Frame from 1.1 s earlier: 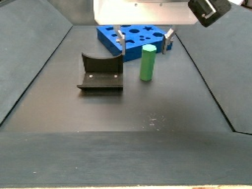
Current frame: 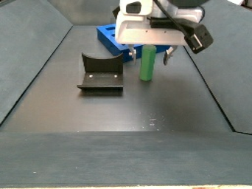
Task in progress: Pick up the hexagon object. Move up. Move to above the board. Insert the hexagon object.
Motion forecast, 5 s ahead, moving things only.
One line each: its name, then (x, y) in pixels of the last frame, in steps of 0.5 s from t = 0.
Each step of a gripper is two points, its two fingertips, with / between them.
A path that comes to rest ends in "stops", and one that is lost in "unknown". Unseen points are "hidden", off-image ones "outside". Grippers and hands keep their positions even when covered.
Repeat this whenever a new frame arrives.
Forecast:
green hexagonal peg: (148, 63) (148, 62) (148, 61) (148, 60) (148, 59) (149, 58) (149, 58) stops
gripper: (137, 62)/(163, 62) (137, 65)/(163, 65) (144, 64)/(156, 64) (144, 63)/(156, 63) (144, 62)/(156, 63) (143, 60)/(155, 60) stops

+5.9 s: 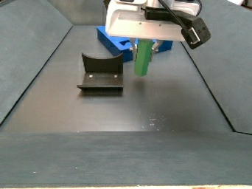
green hexagonal peg: (143, 57) (140, 57) (138, 58) (137, 58) (136, 58) (136, 58) (135, 58) (135, 50) (136, 37) (136, 24) hidden
gripper: (136, 59)/(148, 60) (133, 60)/(146, 60) (131, 60)/(144, 61) (130, 60)/(143, 61) (129, 60)/(143, 61) (128, 60)/(142, 61) (128, 60)/(142, 61) (127, 60)/(141, 61) (127, 60)/(141, 61) (129, 25)/(144, 26) outside

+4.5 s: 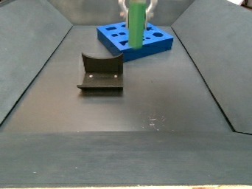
green hexagonal peg: (136, 24) hidden hidden hidden hidden (154, 0) (157, 3) (160, 5) (164, 9) (163, 11) (162, 12)
gripper: (129, 25)/(144, 26) outside outside outside outside outside outside (155, 6)/(164, 4) (158, 12)/(166, 9) (159, 16)/(165, 12) (156, 16)/(163, 13)

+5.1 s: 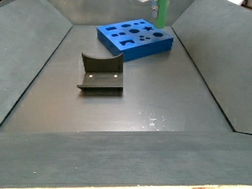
green hexagonal peg: (161, 13) (162, 15) (163, 18) (163, 21) (164, 21) (161, 21) (159, 20) (162, 19) (163, 20) (162, 21) (161, 21)
gripper: (156, 17)/(163, 14) (160, 19)/(168, 16) (158, 22)/(166, 19) (158, 25)/(167, 22) (159, 25)/(167, 22) (157, 24)/(165, 21) (152, 25)/(159, 22) (157, 23)/(164, 20) stops

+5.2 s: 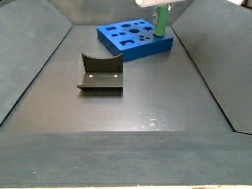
green hexagonal peg: (161, 21) (162, 21) (162, 22) (162, 21) (161, 23) (161, 24) (161, 25) (160, 25) (157, 25) stops
blue board with shaped holes: (135, 39) (135, 39) (135, 39) (135, 39) (136, 40) (136, 41) (136, 41) (135, 41) (132, 40) stops
gripper: (156, 23)/(164, 22) (157, 24)/(165, 22) (158, 25)/(165, 23) (157, 24)/(165, 22) (156, 28)/(163, 25) (156, 29)/(164, 26) (156, 30)/(163, 27) (156, 31)/(164, 29) (150, 28)/(158, 26) (150, 29)/(156, 26) (151, 30)/(158, 28)

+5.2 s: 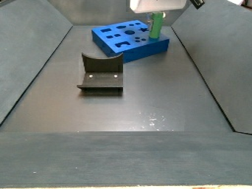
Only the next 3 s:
gripper: (151, 30)/(159, 29) (151, 30)/(160, 30) (150, 31)/(159, 31) (150, 32)/(159, 32) (150, 33)/(159, 32) stops

